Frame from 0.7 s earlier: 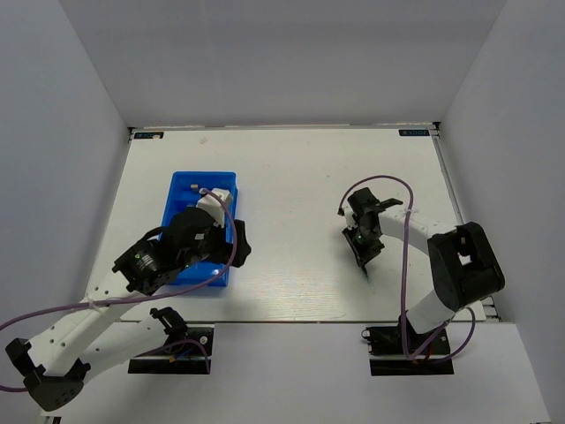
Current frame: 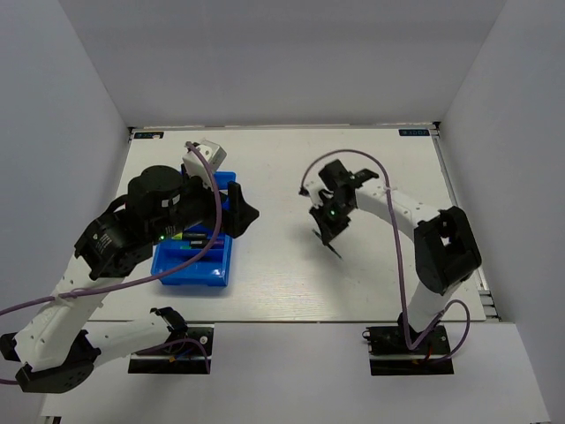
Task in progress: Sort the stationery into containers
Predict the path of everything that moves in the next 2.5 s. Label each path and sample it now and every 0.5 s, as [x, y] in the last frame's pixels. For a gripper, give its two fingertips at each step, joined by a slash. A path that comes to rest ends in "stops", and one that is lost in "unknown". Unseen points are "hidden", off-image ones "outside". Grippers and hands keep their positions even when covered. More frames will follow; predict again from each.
thin green pen: [328, 245] [244, 220] [206, 236] [201, 254] hidden hidden
robot's left gripper: [230, 197]/[258, 212] [247, 192]/[271, 211] [255, 195]/[276, 215] [253, 200]/[274, 220] [250, 200]/[272, 218] [262, 212]/[262, 212]
robot's right gripper: [324, 242]/[324, 242] [233, 215]/[233, 215] [188, 224]/[188, 224] [195, 250]/[195, 250] [195, 242]/[195, 242] [259, 191]/[259, 190]

